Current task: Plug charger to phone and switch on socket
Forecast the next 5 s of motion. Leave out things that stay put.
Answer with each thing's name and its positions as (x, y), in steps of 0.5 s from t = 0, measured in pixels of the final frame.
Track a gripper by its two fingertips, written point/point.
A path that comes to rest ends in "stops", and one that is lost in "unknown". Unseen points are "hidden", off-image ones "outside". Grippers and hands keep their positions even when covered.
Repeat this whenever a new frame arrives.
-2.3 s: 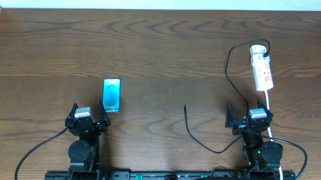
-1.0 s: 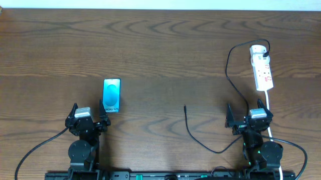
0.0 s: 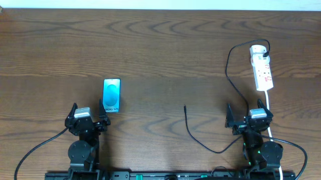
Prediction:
robot's left gripper: (76, 104)/(100, 101) (66, 68)/(93, 67) (90, 73)/(112, 74) (93, 79)/(117, 80) (97, 94)/(121, 95) (99, 93)/(122, 93) (100, 88)/(122, 88) (101, 91)/(123, 91) (102, 93)/(124, 92) (106, 93)/(120, 92) (106, 92)/(120, 92)

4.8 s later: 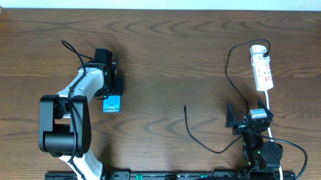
blue-screen Galaxy phone: (112, 95) (112, 94) (111, 87) (109, 72) (108, 56) (106, 46) (103, 42) (103, 55) (100, 96) (114, 106) (119, 102)
robot's left gripper: (106, 93)/(120, 92) (106, 92)/(120, 91) (105, 79)/(121, 78) (108, 75)/(122, 66) (111, 56)/(106, 38) (111, 55)/(100, 34) (108, 52)/(96, 32) (105, 65)/(95, 46) (93, 103)/(93, 85) (105, 113)/(110, 98) (110, 109)/(115, 95)
robot's right gripper: (229, 104)/(257, 100) (229, 104)/(257, 100) (229, 104)/(257, 100) (229, 104)/(257, 100) (229, 104)/(257, 100) (229, 104)/(257, 100) (229, 104)/(257, 100) (229, 104)/(257, 100) (229, 104)/(257, 100) (229, 104)/(258, 100) (235, 97)/(266, 94)

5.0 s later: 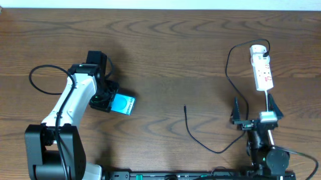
blue-screen Galaxy phone: (119, 102) (121, 101) (121, 98) (124, 93) (126, 88) stops
robot's left gripper: (110, 109)/(115, 95) (112, 107)/(118, 92) (117, 106)/(118, 91) (121, 101)/(120, 86) (123, 97)/(121, 82) (125, 96)/(123, 80) (125, 96)/(123, 80) (125, 95)/(123, 80) (124, 95)/(122, 80) (123, 95)/(120, 80) (126, 95)/(124, 80)
robot's right gripper: (235, 97)/(266, 94) (201, 56)/(213, 51) (152, 59)/(156, 66) (131, 71)/(139, 77) (125, 79)/(135, 84) (121, 84)/(131, 87) (123, 84)/(131, 87) (123, 84)/(131, 87) (123, 84)/(132, 86) (124, 84)/(131, 86) (127, 84)/(130, 85)

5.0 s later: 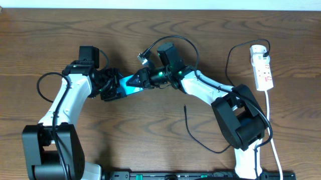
blue-screen Galaxy phone: (127, 85) (127, 86) (128, 87) (130, 87) (130, 87) (130, 88) (131, 87) (135, 80) (143, 57) (136, 47) (135, 42)
robot's left gripper: (126, 95)/(124, 80) (126, 95)/(124, 80) (126, 95)/(125, 80) (127, 96)/(127, 81) (127, 96)/(127, 80) (127, 96)/(127, 80) (127, 99)/(127, 77) (128, 90)/(132, 68) (130, 79)/(136, 57) (130, 51)/(134, 31) (130, 38)/(133, 24)
robot's right gripper: (127, 84)/(130, 85) (127, 85)/(131, 86) (130, 86)/(134, 87) (130, 85)/(133, 86) (131, 85)/(133, 86) (131, 86)/(131, 86) (132, 86)/(132, 86) (141, 79)/(141, 79) (156, 56)/(157, 56) (138, 46)/(138, 46) (137, 41)/(137, 41)

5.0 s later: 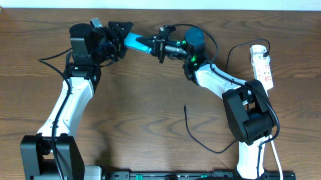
blue-screen Galaxy phone: (135, 42) (134, 36) (133, 35) (134, 36) (124, 37) (101, 38) (104, 42) (107, 46) (115, 48) (124, 50) (132, 52)
robot's left gripper: (130, 38)/(133, 24) (131, 33)/(132, 28) (131, 31)/(131, 30) (131, 31)/(131, 31) (120, 32)/(120, 31) (96, 34)/(96, 33) (101, 36)/(101, 35) (104, 40)/(104, 40) (129, 43)/(130, 42) (132, 44)/(132, 44) (133, 45)/(133, 45)
robot's right gripper: (137, 41)/(137, 41) (138, 35)/(138, 35) (138, 36)/(138, 36) (140, 24)/(137, 45) (149, 23)/(147, 42) (175, 30)/(175, 47) (173, 61)/(182, 76) (193, 74)/(213, 84) (191, 102)/(213, 103) (184, 113)/(203, 112) (182, 113)/(196, 112)

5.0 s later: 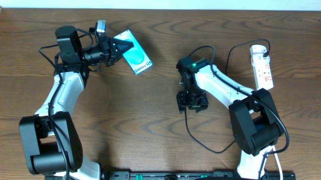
robot's right gripper: (182, 113)/(196, 112) (183, 111)/(195, 111) (182, 114)/(191, 114) (184, 114)/(191, 114) (185, 114)/(188, 114) (183, 114)/(189, 114) (182, 116)/(188, 116) (184, 116)/(187, 116) (186, 116)/(186, 116) (186, 116)/(186, 116) (185, 100)/(185, 100)

